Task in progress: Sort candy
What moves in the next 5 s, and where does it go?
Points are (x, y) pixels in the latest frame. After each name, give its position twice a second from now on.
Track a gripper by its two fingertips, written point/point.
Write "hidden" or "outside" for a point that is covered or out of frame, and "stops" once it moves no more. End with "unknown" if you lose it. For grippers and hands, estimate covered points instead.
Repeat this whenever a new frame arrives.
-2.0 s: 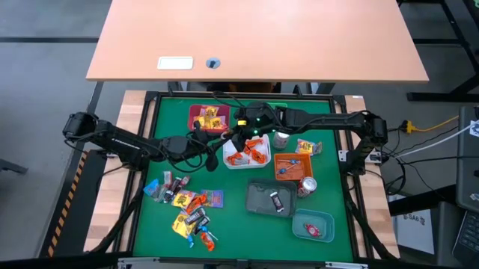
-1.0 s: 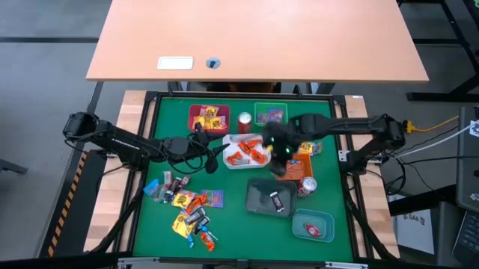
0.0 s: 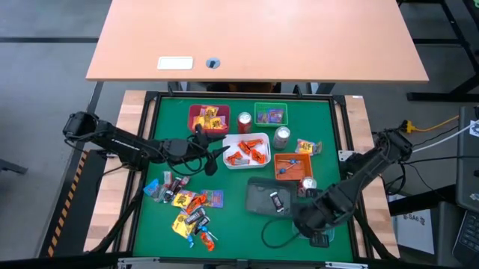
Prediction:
red and silver candy bar: (168, 179) hidden hidden hidden hidden hidden hidden hidden hidden (209, 158) (228, 149)
robot's left gripper: (227, 138)/(230, 147) (225, 154)/(227, 163) (209, 167)/(210, 176) (177, 179)/(182, 183) (162, 181)/(170, 182) (164, 177)/(172, 178) (167, 179)/(174, 180) (173, 178)/(176, 179) (180, 173)/(183, 173) (211, 156)/(213, 157) (232, 144)/(234, 146)
robot's right gripper: (310, 226)/(310, 223) (312, 227)/(311, 218) (312, 228)/(311, 218) (310, 226)/(309, 215) (308, 224)/(307, 213) (307, 223)/(306, 212) (308, 222)/(306, 212) (311, 213)/(308, 203) (313, 197)/(312, 187) (311, 174)/(312, 163) (309, 146)/(312, 136)

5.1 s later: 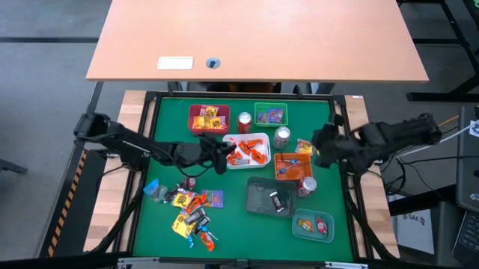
yellow candy packet: (305, 147) (305, 147) (305, 147) (305, 147) (306, 147) (308, 146) (308, 143) (303, 126) (280, 98) (248, 97) (228, 110)
robot's left gripper: (235, 144)/(236, 146) (237, 146)/(240, 149) (236, 142)/(241, 148) (236, 141)/(241, 147) (236, 141)/(241, 147) (236, 141)/(241, 147) (236, 136)/(240, 142) (227, 130)/(232, 137) (218, 139)/(221, 147) (216, 151)/(219, 160) (210, 163)/(212, 172)
robot's right gripper: (311, 142)/(314, 133) (312, 138)/(316, 131) (305, 136)/(309, 130) (304, 145)/(308, 140) (302, 147)/(305, 142) (304, 145)/(306, 142) (307, 140)/(307, 140) (302, 121)/(302, 121) (282, 95)/(283, 95) (243, 94)/(243, 94) (218, 114)/(218, 114)

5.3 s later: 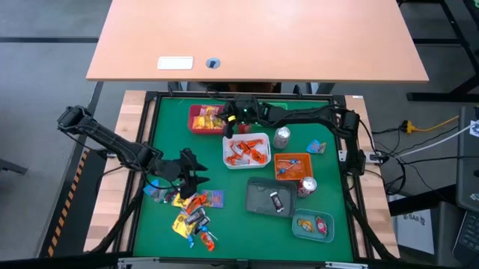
purple candy packet: (213, 198) (213, 198) (213, 198) (213, 198) (213, 198) (215, 199) (225, 192) (243, 163) (256, 126) (266, 111) (273, 111)
robot's left gripper: (208, 171)/(209, 180) (207, 176)/(208, 185) (212, 185)/(213, 195) (216, 193)/(216, 203) (215, 197)/(215, 204) (216, 200)/(216, 201) (229, 193)/(229, 193) (246, 163)/(246, 163) (257, 117)/(257, 117) (269, 106)/(269, 106) (275, 107)/(275, 107)
robot's right gripper: (217, 115)/(217, 115) (219, 112)/(219, 112) (218, 114)/(220, 110) (225, 110)/(228, 104) (253, 110)/(255, 102) (283, 119)/(285, 112) (297, 126)/(298, 120) (303, 128)/(306, 121) (307, 134)/(311, 128) stops

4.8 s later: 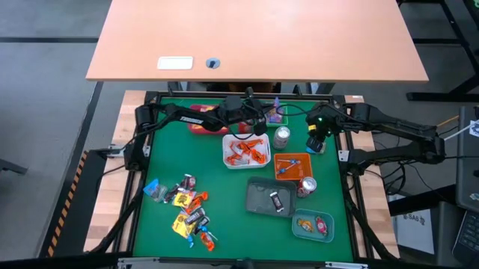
blue candy packet: (317, 147) (317, 147) (317, 147) hidden hidden hidden hidden hidden hidden (280, 126) (266, 116)
robot's left gripper: (275, 106)/(275, 106) (273, 106)/(274, 109) (272, 107)/(274, 111) (273, 108)/(275, 112) (273, 109)/(275, 113) (274, 111)/(276, 115) (275, 111)/(276, 116) (273, 106)/(275, 111) (258, 110)/(260, 114) (245, 127)/(245, 132) (235, 156)/(236, 161)
robot's right gripper: (308, 134)/(312, 128) (313, 134)/(317, 129) (315, 131)/(320, 126) (313, 146)/(317, 142) (312, 153)/(316, 149) (314, 153)/(318, 149) (315, 153)/(317, 152) (316, 151)/(317, 150) (311, 136)/(311, 136) (276, 116)/(276, 116) (270, 109)/(270, 109)

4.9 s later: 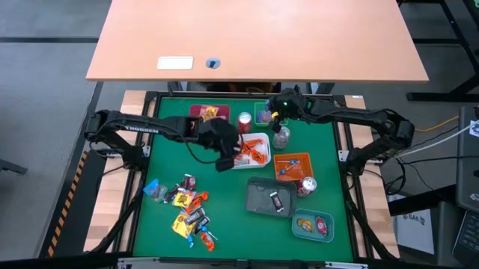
robot's left gripper: (240, 148)/(241, 153) (218, 171)/(220, 176) (213, 187)/(215, 192) (209, 192)/(212, 199) (207, 192)/(209, 202) (202, 192)/(202, 201) (202, 193)/(202, 199) (205, 194)/(206, 197) (225, 188)/(225, 190) (246, 163)/(247, 166) (250, 144)/(251, 147)
robot's right gripper: (270, 109)/(270, 109) (269, 111)/(269, 111) (267, 112)/(270, 108) (267, 113)/(270, 107) (268, 112)/(271, 106) (270, 106)/(273, 100) (276, 112)/(279, 105) (276, 130)/(277, 124) (282, 142)/(283, 134) (291, 142)/(292, 134) (294, 145)/(294, 137)

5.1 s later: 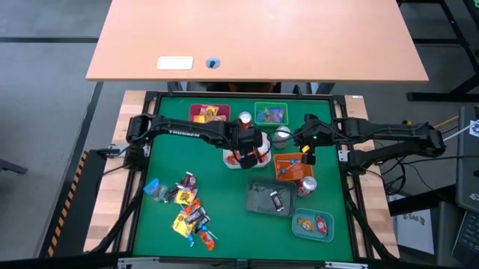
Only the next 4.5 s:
dark brown candy bar: (189, 180) (189, 180) (189, 180) (189, 180) hidden hidden hidden (189, 181) (198, 178) (204, 176)
robot's left gripper: (249, 141)/(251, 146) (248, 140)/(250, 148) (227, 134)/(231, 142) (205, 142)/(210, 150) (185, 162)/(191, 167) (184, 178)/(189, 183) (182, 180)/(186, 186) (182, 181)/(184, 184) (189, 182)/(190, 183) (220, 167)/(220, 167)

